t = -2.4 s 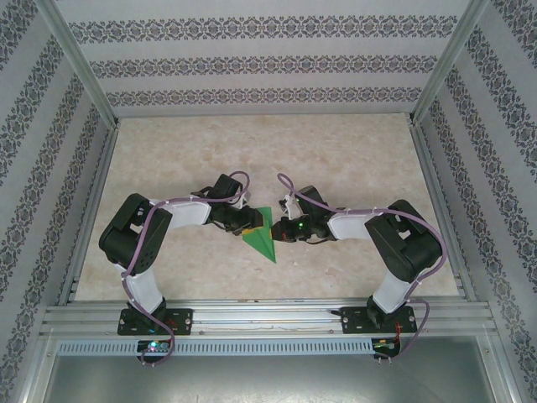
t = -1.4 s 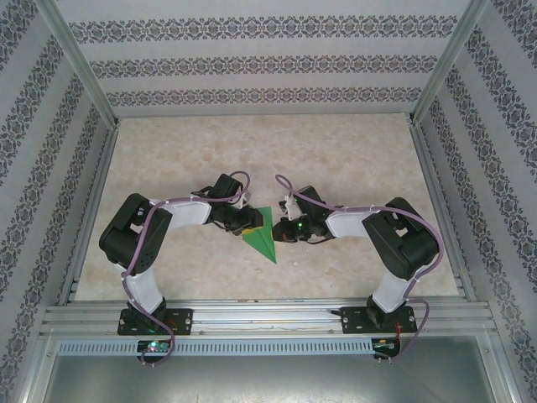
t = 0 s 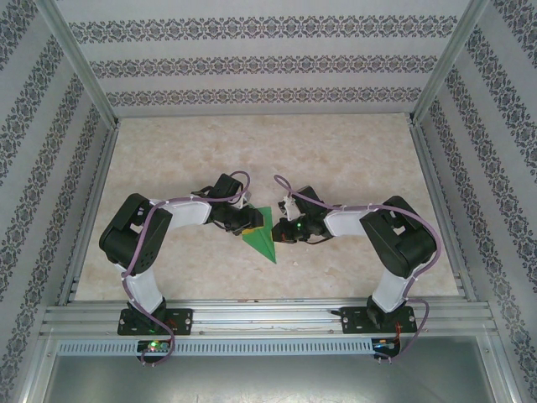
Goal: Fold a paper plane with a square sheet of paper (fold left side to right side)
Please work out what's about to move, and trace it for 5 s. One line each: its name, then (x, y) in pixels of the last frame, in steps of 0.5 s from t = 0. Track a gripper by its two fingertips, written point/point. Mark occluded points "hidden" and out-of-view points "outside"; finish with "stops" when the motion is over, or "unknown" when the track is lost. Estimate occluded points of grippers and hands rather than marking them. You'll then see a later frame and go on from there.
robot's right gripper: (272, 239)/(272, 239) (272, 238)/(273, 238) (272, 239)/(272, 239) (272, 239)/(272, 239) (272, 239)/(272, 239) (272, 239)/(272, 239) (270, 238)/(273, 238) (275, 227)/(279, 228) (266, 247)/(266, 247) (269, 255)/(269, 255) (270, 257)/(271, 257)

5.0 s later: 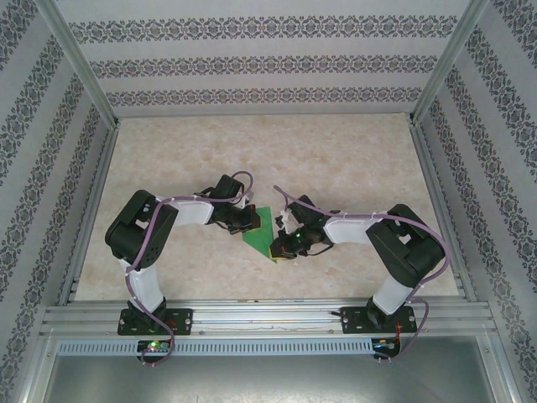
robot's right gripper: (270, 257)/(271, 257) (271, 260)/(271, 260) (271, 260)/(272, 260) (274, 263)/(274, 263) (273, 256)/(273, 257) (268, 247)/(269, 247) stops

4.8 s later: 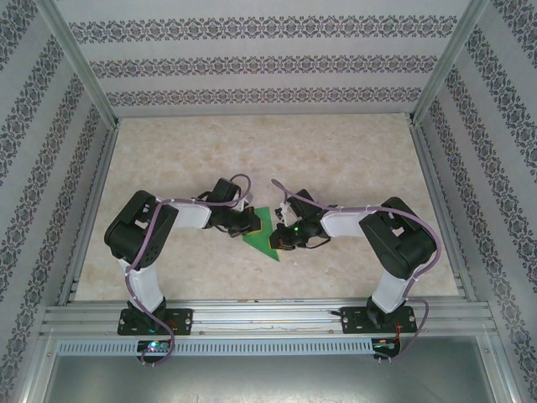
robot's left gripper: (261, 229)/(261, 229) (248, 212)/(248, 211) (238, 202)/(238, 202) (261, 227)/(261, 227) stops
robot's right gripper: (271, 248)/(272, 248) (271, 247)/(271, 247) (271, 247)/(271, 247) (271, 246)/(271, 247) (271, 245)/(271, 245) (266, 242)/(266, 242) (268, 246)/(268, 246) (269, 248)/(270, 248) (272, 253)/(273, 253) (275, 257)/(275, 257) (277, 262)/(278, 262)

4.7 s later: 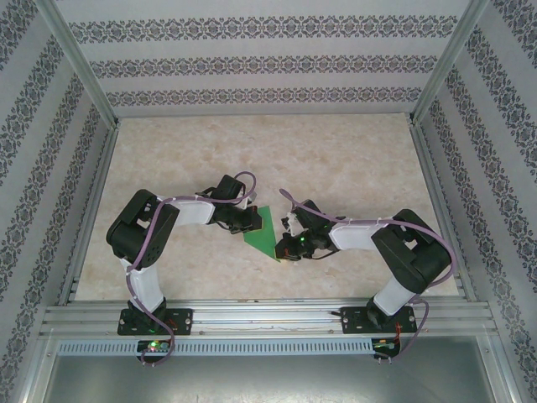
green folded paper: (259, 230) (259, 230) (259, 230) (259, 230) (259, 229) (261, 220) (265, 190) (261, 178) (258, 180) stops
robot's left gripper: (261, 228)/(261, 228) (261, 228)/(262, 228) (253, 197)/(261, 196) (216, 206)/(227, 203) (212, 205)/(223, 203) (212, 202)/(223, 200) (230, 188)/(237, 187) (247, 178)/(251, 180) (252, 179)/(256, 180) stops
robot's right gripper: (276, 258)/(276, 258) (281, 266)/(281, 266) (280, 228)/(290, 228) (267, 227)/(276, 227) (265, 228)/(268, 227) (266, 215)/(267, 215) (279, 184)/(279, 184) (273, 182)/(273, 181) (265, 184)/(265, 184) (264, 185)/(264, 185) (275, 181)/(280, 177)

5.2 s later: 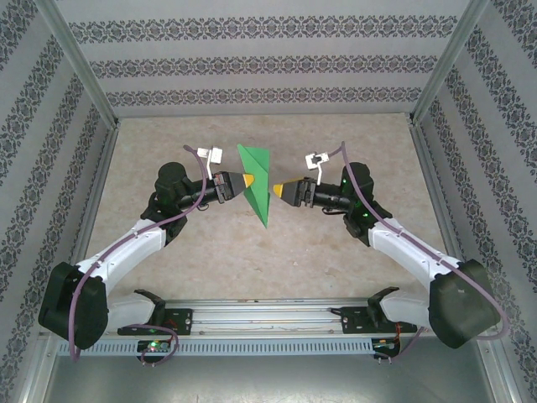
green folded paper: (256, 180) (257, 181) (256, 182) (261, 181) (282, 181) (294, 200) (293, 212) stops
robot's left gripper: (253, 178)/(254, 178) (254, 178)/(254, 178) (252, 177)/(255, 178) (230, 174)/(239, 177) (187, 177)/(210, 180) (186, 177)/(210, 180) (186, 179)/(210, 182) (186, 180)/(210, 182) (187, 180)/(211, 182) (193, 182)/(216, 184) (213, 190)/(229, 190)
robot's right gripper: (274, 188)/(281, 186) (259, 195)/(263, 194) (260, 191)/(261, 191) (267, 190)/(267, 190) (286, 191)/(287, 191) (298, 202)/(299, 202) (293, 214)/(293, 214) (286, 223)/(295, 216) (273, 215)/(299, 204) (290, 197)/(318, 197) (320, 201)/(342, 212)

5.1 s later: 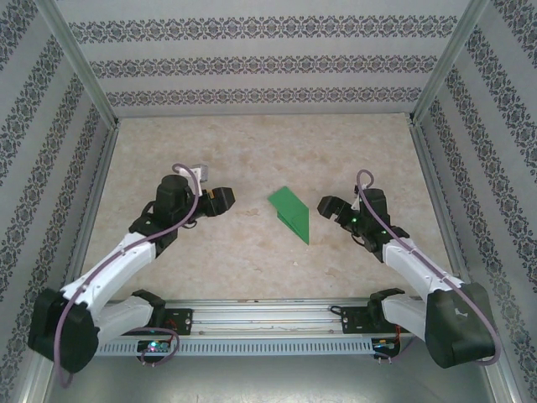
green folded paper: (292, 213) (292, 213) (292, 213) (289, 214) (277, 222) (270, 233) (269, 235) (270, 234) (271, 232) stops
robot's left gripper: (220, 194)/(234, 193) (259, 205)/(269, 201) (273, 202)/(280, 196) (279, 197)/(279, 197) (263, 207)/(263, 207) (260, 215)/(260, 215) (257, 215)/(257, 214) (236, 208)/(245, 210) (268, 241)/(279, 251) (269, 244)/(280, 256) (266, 245)/(274, 254)
robot's right gripper: (322, 204)/(342, 216) (320, 205)/(340, 217) (321, 204)/(340, 216) (319, 206)/(335, 215) (293, 216)/(305, 218) (277, 221)/(282, 221) (277, 217)/(278, 217) (282, 216)/(282, 216) (284, 216)/(284, 217) stops

